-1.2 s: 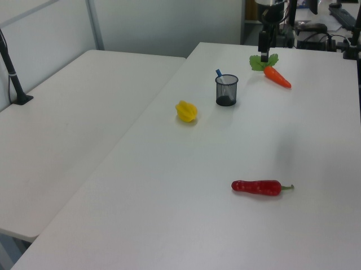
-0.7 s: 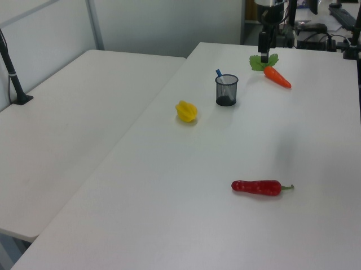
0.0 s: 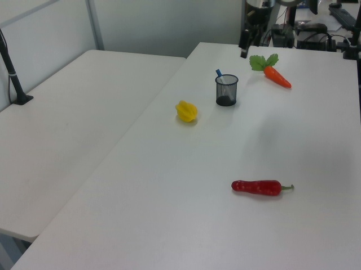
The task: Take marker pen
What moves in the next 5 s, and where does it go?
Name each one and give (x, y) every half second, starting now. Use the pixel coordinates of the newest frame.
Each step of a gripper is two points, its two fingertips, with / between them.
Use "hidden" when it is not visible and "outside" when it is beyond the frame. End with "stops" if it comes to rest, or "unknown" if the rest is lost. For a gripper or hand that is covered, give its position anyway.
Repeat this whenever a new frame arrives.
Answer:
white marker pen with blue cap: (225, 85) (225, 85) (225, 85) (225, 85) (225, 85) (223, 81) (223, 54) (231, 71) (244, 96) (253, 113) (249, 131)
gripper: (257, 46)/(245, 57) (238, 55)/(223, 63) (228, 64)/(215, 72) (222, 70)/(215, 74) (219, 72)/(216, 73) (217, 68)/(215, 69) (217, 35)/(214, 36) (221, 52)/(218, 54) (230, 84)/(228, 87) (236, 105)/(234, 107) (237, 110)/(234, 113)

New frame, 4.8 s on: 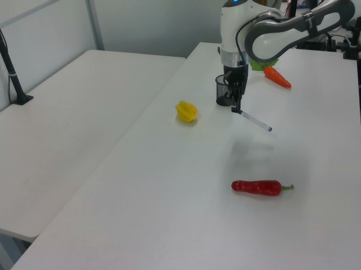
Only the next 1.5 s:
white marker pen with blue cap: (254, 120) (241, 147) (232, 161) (225, 172)
gripper: (237, 109)/(235, 112) (238, 107)/(232, 115) (242, 94)/(232, 108) (262, 55)/(254, 68)

